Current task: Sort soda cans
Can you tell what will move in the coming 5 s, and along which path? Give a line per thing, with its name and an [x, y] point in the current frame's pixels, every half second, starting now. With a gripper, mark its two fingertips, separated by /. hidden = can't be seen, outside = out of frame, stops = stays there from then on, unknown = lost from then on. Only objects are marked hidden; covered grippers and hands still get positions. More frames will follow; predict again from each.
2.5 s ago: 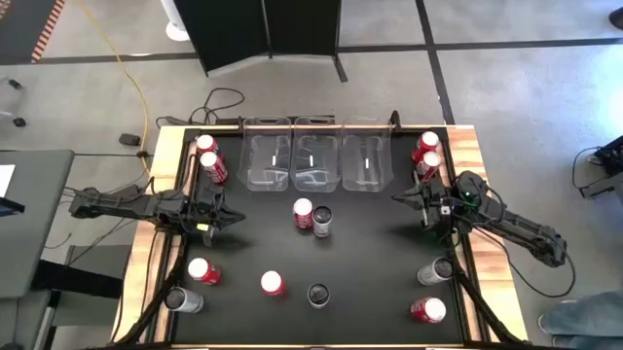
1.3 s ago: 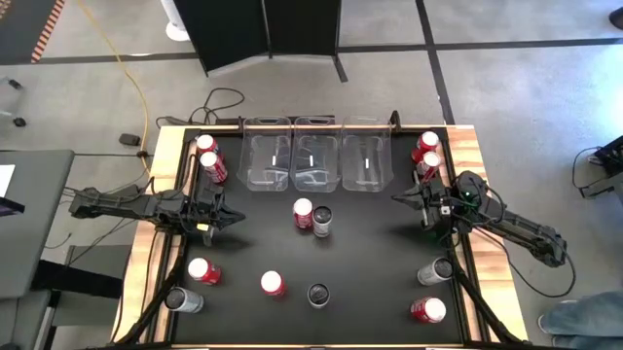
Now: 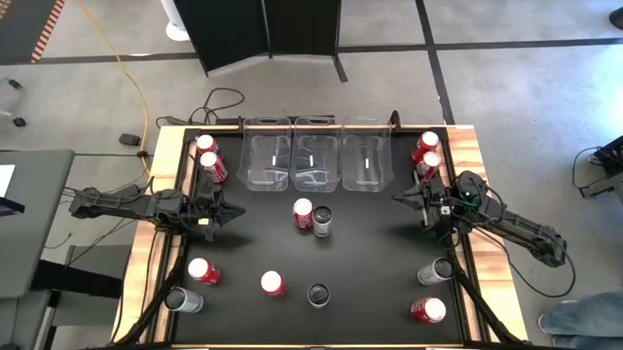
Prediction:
robot's left gripper: [246, 211]/[246, 211] [245, 201]/[246, 204] [245, 193]/[245, 200] [227, 152]/[232, 157] [204, 139]/[211, 142] [215, 149]/[226, 155] [218, 136]/[233, 141] [202, 132]/[218, 137] [199, 136]/[219, 143] [195, 133]/[220, 137] [195, 137]/[219, 137]
robot's right gripper: [392, 198]/[392, 198] [392, 198]/[392, 198] [392, 198]/[392, 198] [394, 194]/[394, 194] [404, 156]/[404, 156] [408, 154]/[408, 154] [412, 155]/[412, 155] [410, 154]/[409, 154] [393, 163]/[392, 163] [390, 163]/[389, 164] [388, 167]/[386, 168]

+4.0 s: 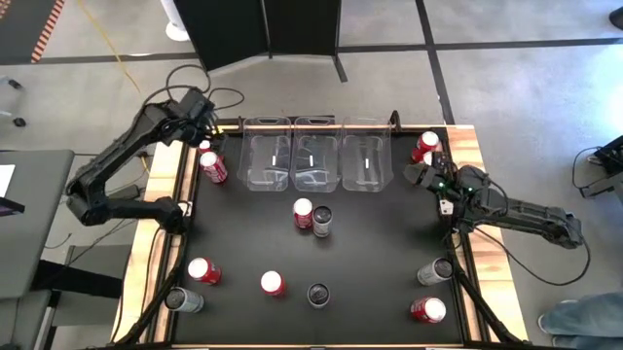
red soda can: [208, 149] [208, 149] [208, 149] [208, 149] [218, 149] [222, 146] [229, 129] [246, 124] [262, 134] stops
robot's left gripper: [199, 136]/[219, 143] [195, 133]/[220, 137] [195, 137]/[219, 137] [198, 146]/[222, 143] [207, 145]/[228, 141] [214, 140]/[232, 139] [216, 119]/[234, 125] [239, 113]/[256, 123] [257, 122]/[271, 134] [255, 119]/[270, 128] [253, 126]/[269, 136]
robot's right gripper: [393, 163]/[392, 163] [390, 163]/[389, 164] [388, 167]/[386, 168] [383, 170]/[383, 169] [383, 171]/[383, 169] [381, 174]/[383, 173] [382, 170]/[384, 171] [382, 172]/[383, 173] [381, 178]/[382, 178] [380, 185]/[381, 184] [380, 184]/[382, 184]

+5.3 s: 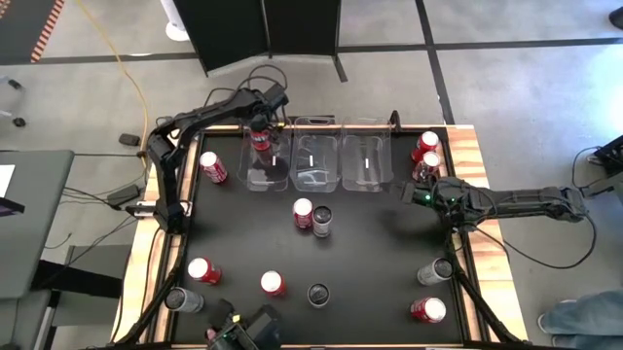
red soda can: [274, 284] [274, 284] [274, 284] [274, 284] [274, 284] [274, 284] [274, 284] [274, 284] hidden hidden [265, 245]
robot's left gripper: [253, 124]/[272, 136] [243, 106]/[263, 120] [222, 112]/[240, 126] [204, 147]/[220, 162] [217, 179]/[233, 194] [249, 236]/[262, 256] [269, 271]/[269, 298] [273, 264]/[273, 295] [276, 262]/[277, 292] [275, 266]/[278, 289] [269, 245]/[275, 265]
robot's right gripper: [380, 184]/[382, 183] [380, 182]/[382, 183] [385, 173]/[383, 175] [386, 175]/[385, 175] [371, 191]/[371, 190] [370, 210]/[369, 205] [369, 217]/[368, 204] [372, 227]/[368, 213] [373, 227]/[368, 214] [374, 232]/[369, 219] [374, 232]/[369, 221]

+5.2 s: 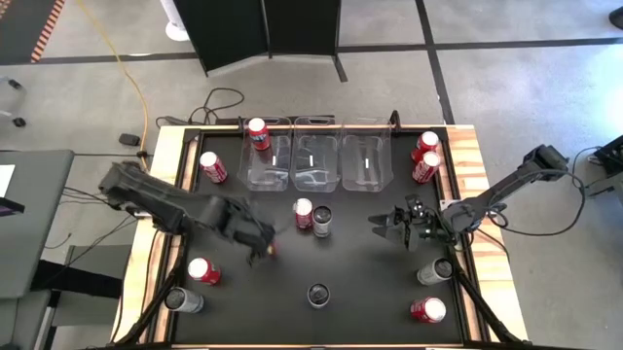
red soda can: [265, 245] [257, 201] [264, 157] [274, 133] stops
robot's left gripper: [257, 225]/[265, 244] [248, 183]/[261, 197] [260, 137]/[271, 152] [272, 117]/[281, 132] [277, 123]/[284, 138] [274, 125]/[281, 140] [278, 120]/[285, 135] [274, 118]/[283, 134] [269, 111]/[280, 130] [250, 102]/[265, 121] [237, 154]/[252, 175]
robot's right gripper: [373, 230]/[369, 219] [371, 222]/[367, 213] [371, 215]/[368, 208] [370, 212]/[369, 206] [369, 207]/[368, 203] [369, 207]/[368, 204] [369, 204]/[368, 202] [369, 204]/[368, 202] [369, 205]/[368, 203] stops

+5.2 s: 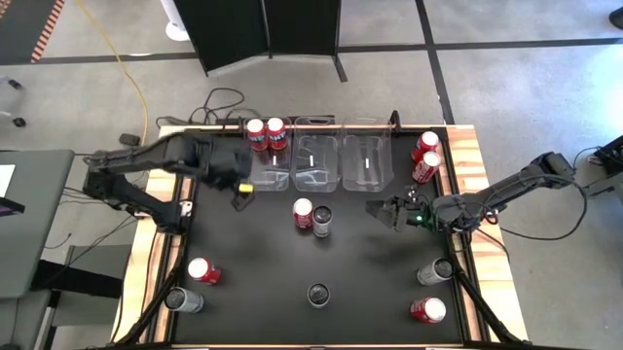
red soda can: [204, 271] [204, 271] [204, 271] [206, 270] [214, 266] [221, 262] [233, 239] [238, 199] [251, 163] [253, 151] [256, 155]
robot's left gripper: [236, 174]/[251, 195] [205, 230]/[226, 247] [188, 251]/[210, 267] [189, 261]/[210, 278] [194, 263]/[210, 276] [209, 254]/[223, 268] [223, 225]/[236, 239] [228, 187]/[241, 201] [241, 149]/[256, 160] [240, 140]/[254, 152] [248, 144]/[261, 156]

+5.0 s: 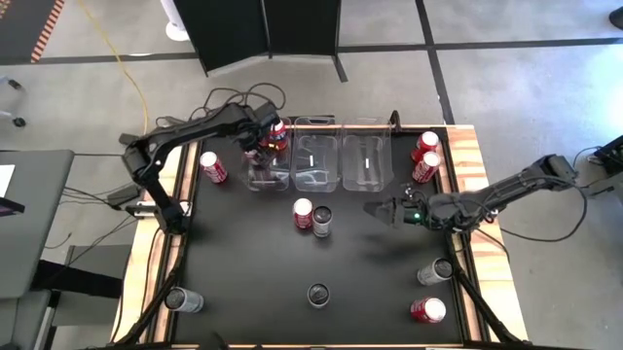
robot's left gripper: [248, 144]/[261, 156] [246, 139]/[261, 151] [245, 137]/[261, 149] [243, 129]/[259, 142] [246, 120]/[262, 132] [257, 133]/[270, 149] [256, 139]/[266, 159] stops
robot's right gripper: [364, 209]/[364, 205] [365, 208]/[365, 205] [365, 207]/[366, 205] [364, 201]/[365, 198] [377, 161]/[389, 164] [405, 150]/[419, 157] [422, 155]/[439, 162] [421, 149]/[438, 156] [428, 134]/[443, 144] [429, 135]/[447, 137] [420, 140]/[438, 142]

